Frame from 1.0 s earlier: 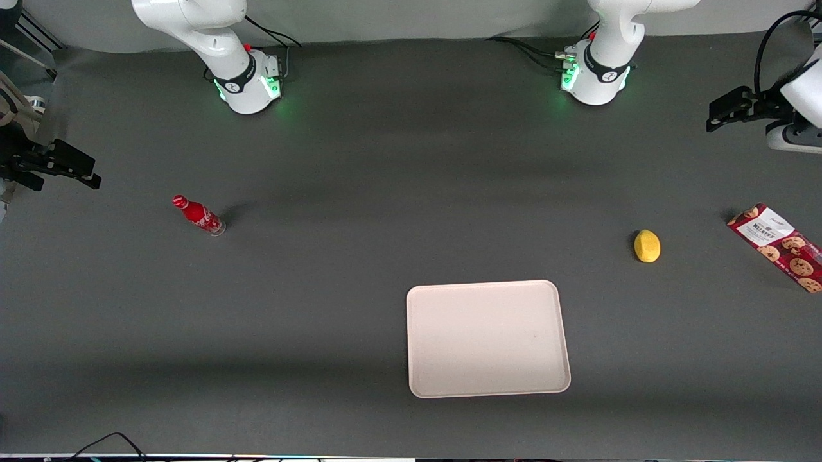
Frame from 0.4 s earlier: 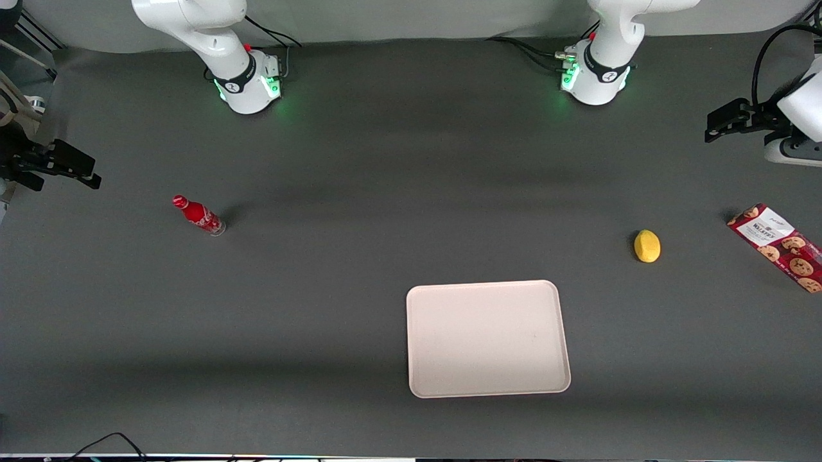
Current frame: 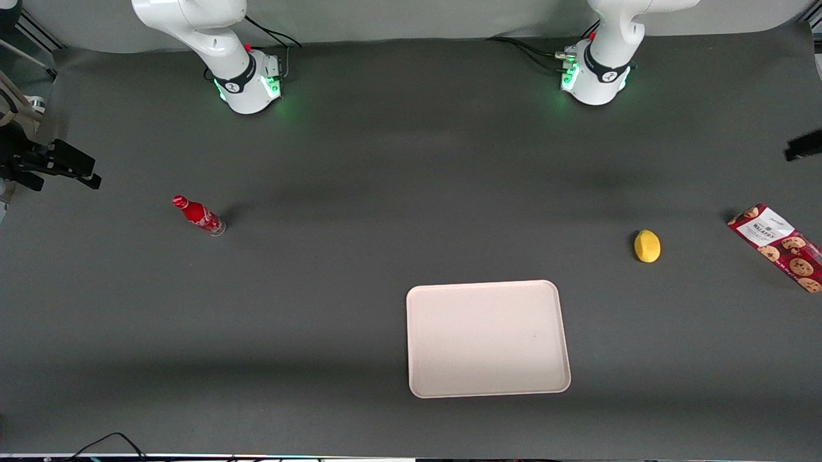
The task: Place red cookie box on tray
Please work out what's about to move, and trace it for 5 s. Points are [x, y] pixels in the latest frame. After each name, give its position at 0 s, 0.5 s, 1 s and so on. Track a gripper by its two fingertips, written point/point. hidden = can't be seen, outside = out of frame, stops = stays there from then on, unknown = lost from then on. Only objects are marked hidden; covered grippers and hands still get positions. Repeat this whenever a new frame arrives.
red cookie box: [783, 249] [783, 249] [783, 249] [784, 249] [786, 252] [817, 253] [728, 264] [602, 302] [547, 324] [554, 330] [554, 330]
gripper: [787, 155]/outside [812, 222]/outside [814, 233]/outside [776, 253]/[808, 242] [783, 257]/[791, 254] outside [716, 268]/[722, 266] [597, 311]/[603, 310] [542, 329]/[547, 329] [556, 329]/[583, 328] [623, 275]/[672, 270]

